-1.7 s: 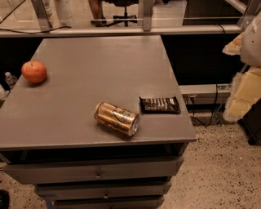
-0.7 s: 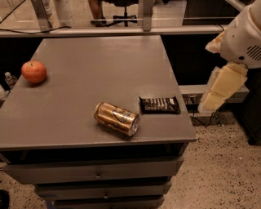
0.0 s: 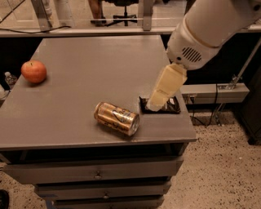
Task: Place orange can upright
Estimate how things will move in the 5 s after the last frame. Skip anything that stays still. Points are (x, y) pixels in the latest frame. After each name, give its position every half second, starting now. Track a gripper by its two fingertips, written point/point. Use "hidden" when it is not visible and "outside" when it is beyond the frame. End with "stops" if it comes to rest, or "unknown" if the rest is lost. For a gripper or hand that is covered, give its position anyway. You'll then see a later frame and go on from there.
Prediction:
orange soda can: (117, 119) (117, 119) (117, 119) (117, 119) (117, 119) (117, 119) (117, 120) (115, 118) (114, 103) (111, 87) (103, 74)
robot gripper: (152, 108)/(168, 51) (130, 112)/(148, 58) (113, 119)/(133, 65) (101, 126)/(122, 74) (92, 134)/(113, 83) (91, 136)/(112, 88) (94, 134)/(108, 100) (96, 127)/(105, 106) (94, 110)/(103, 90) (90, 90)/(99, 72) (82, 72)/(91, 56)

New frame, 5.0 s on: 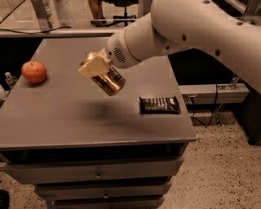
orange soda can: (103, 74) (97, 68) (95, 67) (93, 66) (87, 65) (87, 70) (86, 75) (87, 79) (89, 81) stops
robot gripper: (82, 72)/(91, 56) (76, 64)/(86, 50) (75, 61)/(84, 48) (74, 59)/(83, 47) (71, 57)/(81, 47) (71, 63)/(81, 52) (71, 68)/(81, 57) (72, 72)/(82, 61) (76, 73)/(86, 62) (74, 83)/(106, 64) (82, 86)/(119, 62)

